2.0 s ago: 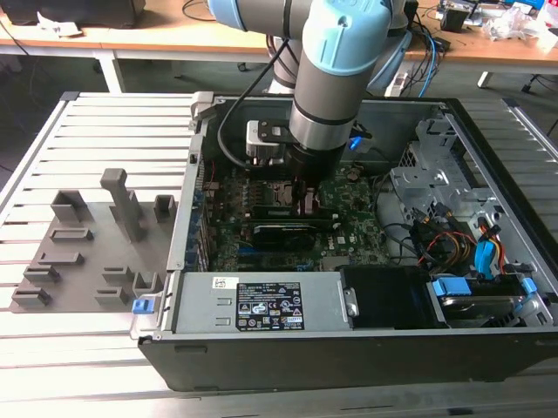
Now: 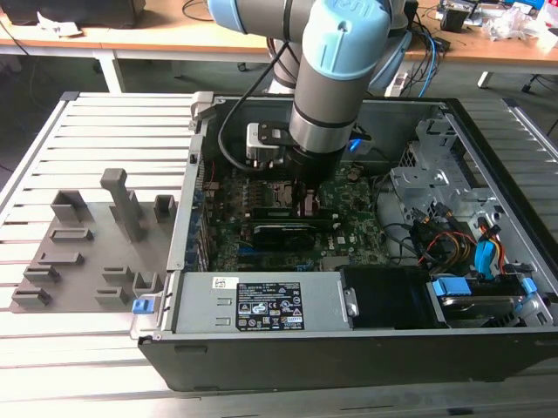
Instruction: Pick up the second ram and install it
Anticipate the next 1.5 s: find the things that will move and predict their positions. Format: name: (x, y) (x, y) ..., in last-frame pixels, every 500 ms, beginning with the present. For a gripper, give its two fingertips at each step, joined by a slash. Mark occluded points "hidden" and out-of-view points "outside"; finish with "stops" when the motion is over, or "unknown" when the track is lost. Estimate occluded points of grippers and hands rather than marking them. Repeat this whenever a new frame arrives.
black two-finger gripper: (302, 216)/(302, 210) (302, 207)/(302, 198) (303, 199)/(303, 190) (303, 193)/(303, 184)

